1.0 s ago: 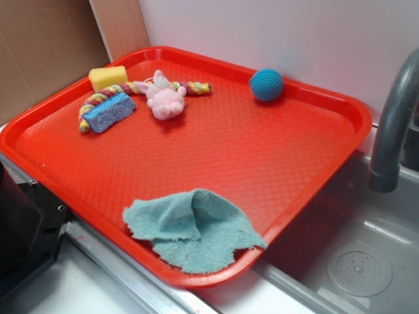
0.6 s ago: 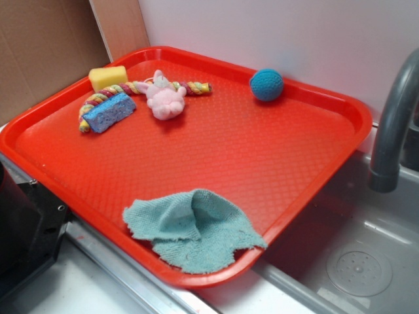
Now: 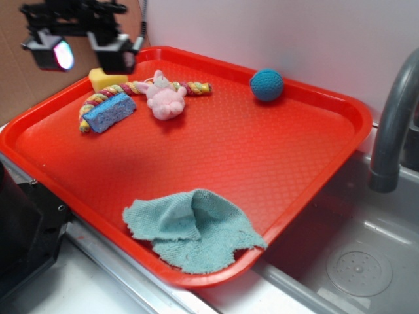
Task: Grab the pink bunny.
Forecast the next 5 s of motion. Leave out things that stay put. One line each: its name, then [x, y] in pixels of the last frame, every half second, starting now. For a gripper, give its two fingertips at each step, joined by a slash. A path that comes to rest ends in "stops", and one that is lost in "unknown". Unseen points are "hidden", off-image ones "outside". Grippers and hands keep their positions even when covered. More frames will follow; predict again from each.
pink plush bunny: [164, 97] [164, 97] [164, 90] [163, 88] [162, 87] [162, 87] [162, 88] [162, 88] [162, 88] [159, 87] [146, 78]
robot's right gripper: [70, 71]/[119, 74] [121, 100]/[168, 98] [126, 116]/[169, 115] [125, 109]/[153, 109] [132, 96]/[144, 99] [64, 38]/[76, 42] [48, 31]/[76, 40] [70, 31]/[118, 40] [125, 47]/[169, 49] [144, 93]/[184, 94] [141, 100]/[170, 102]

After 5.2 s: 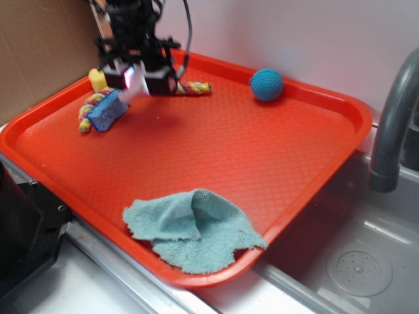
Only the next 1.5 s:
pink plush bunny: [141, 74] [88, 29] [62, 6] [75, 14]
robot's right gripper: [132, 81]/[159, 84] [68, 14]/[96, 17] [66, 10]/[89, 20] [84, 23]/[105, 32]

